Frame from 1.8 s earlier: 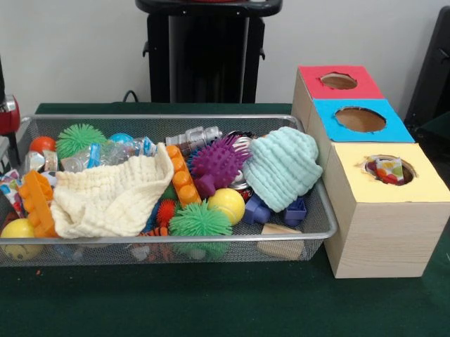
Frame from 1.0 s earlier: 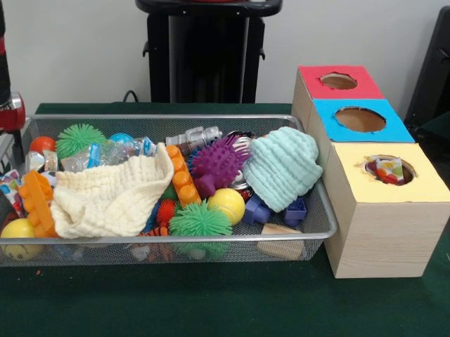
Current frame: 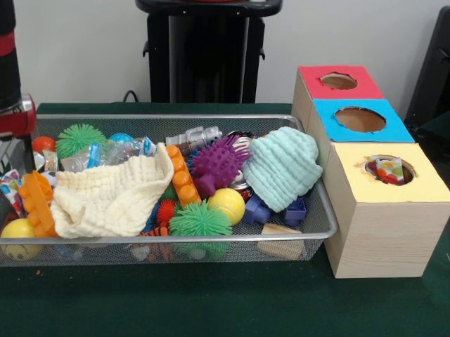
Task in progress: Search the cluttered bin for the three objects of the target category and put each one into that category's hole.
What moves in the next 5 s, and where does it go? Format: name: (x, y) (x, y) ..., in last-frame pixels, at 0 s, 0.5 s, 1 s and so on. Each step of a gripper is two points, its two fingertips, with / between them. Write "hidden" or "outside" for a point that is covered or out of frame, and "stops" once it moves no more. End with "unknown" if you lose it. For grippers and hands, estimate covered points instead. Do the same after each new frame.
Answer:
polka-dot wrapping paper: (12, 190) (18, 187) (19, 189) (23, 192) stops
orange building block: (39, 206) (15, 204) (11, 206) (9, 208) stops
gripper: (21, 174)/outside (27, 190)/outside (25, 190)/outside (14, 194)/(14, 194) (14, 196)/(14, 196) outside outside outside outside outside (9, 129)/outside

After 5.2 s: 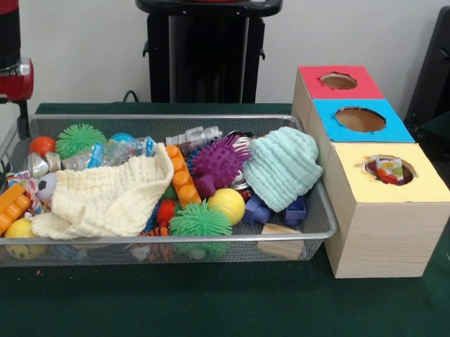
gripper: (12, 135)/outside (26, 158)/outside (48, 172)/(21, 177) (49, 175)/(23, 179) (31, 170)/(4, 173) (32, 180)/(6, 184) (32, 182)/(6, 186) (14, 200)/(14, 200) (15, 206)/(15, 206) (18, 180)/outside (12, 170)/outside

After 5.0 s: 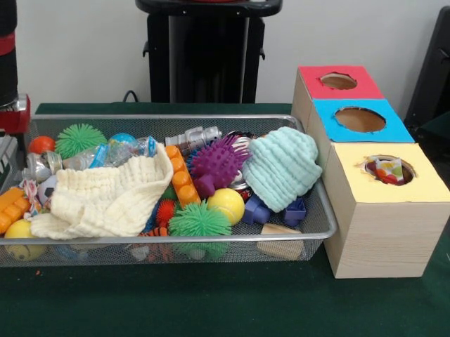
gripper: (12, 170)/outside (10, 176)/outside (11, 176)/outside (30, 178)/(1, 182) (56, 180)/(28, 184) (37, 197)/(9, 200) (28, 204)/outside (29, 190)/(1, 194) (18, 192)/(18, 192) (18, 192)/(18, 192) (35, 190)/(6, 193)

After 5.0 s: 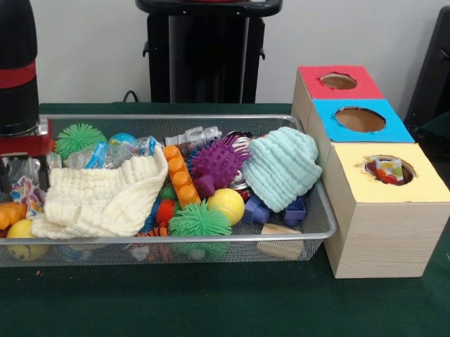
polka-dot wrapping paper: (27, 196) (27, 196) (27, 196) (27, 196) (25, 196) (24, 201) (27, 200) (24, 175) (16, 129) (31, 115) (88, 123)
gripper: (35, 190)/(7, 193) (38, 189)/(10, 193) (39, 190)/(10, 193) (38, 191)/(10, 195) (30, 206)/(2, 209) (17, 209)/(17, 209) (19, 209)/(19, 209) (17, 149)/(17, 149) outside (6, 66)/(6, 66) (79, 79)/(79, 79)

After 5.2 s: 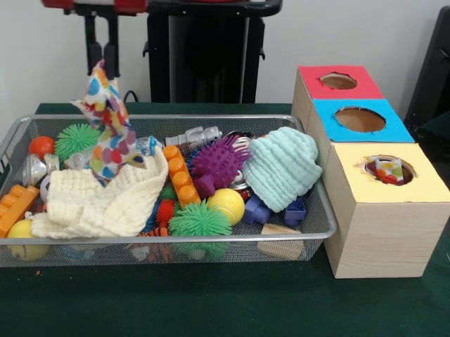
polka-dot wrapping paper: (109, 126) (157, 96) (219, 67) (300, 74) (335, 107) (358, 146) (343, 180) (336, 198) (385, 169) (436, 138) (405, 117)
gripper: (92, 77)/(92, 77) (147, 47)/(147, 47) (209, 5)/(209, 5) (302, 10)/(302, 10) (360, 50)/(360, 50) (363, 96)/(363, 96) (347, 140)/(347, 140) (341, 161)/(341, 161) (396, 130)/(396, 130) outside (419, 69)/(419, 69)

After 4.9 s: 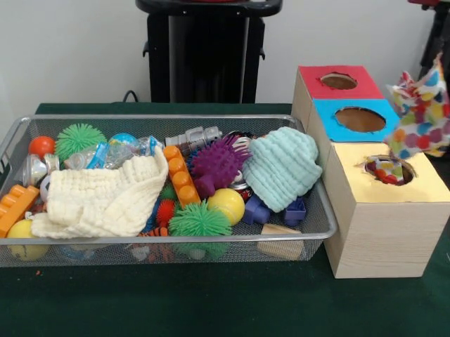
polka-dot wrapping paper: (421, 114) (346, 127) (308, 133) (321, 136) (340, 136) (354, 130) (370, 128) (387, 131) (387, 140) (378, 153) (376, 159)
gripper: (433, 69)/(433, 69) (346, 86)/(346, 86) (309, 94)/(309, 94) (329, 99)/(329, 99) (359, 99)/(359, 99) (376, 94)/(376, 94) (394, 87)/(394, 87) (401, 87)/(401, 87) (392, 103)/(392, 103) (371, 126)/(371, 126) (348, 152)/(348, 152)

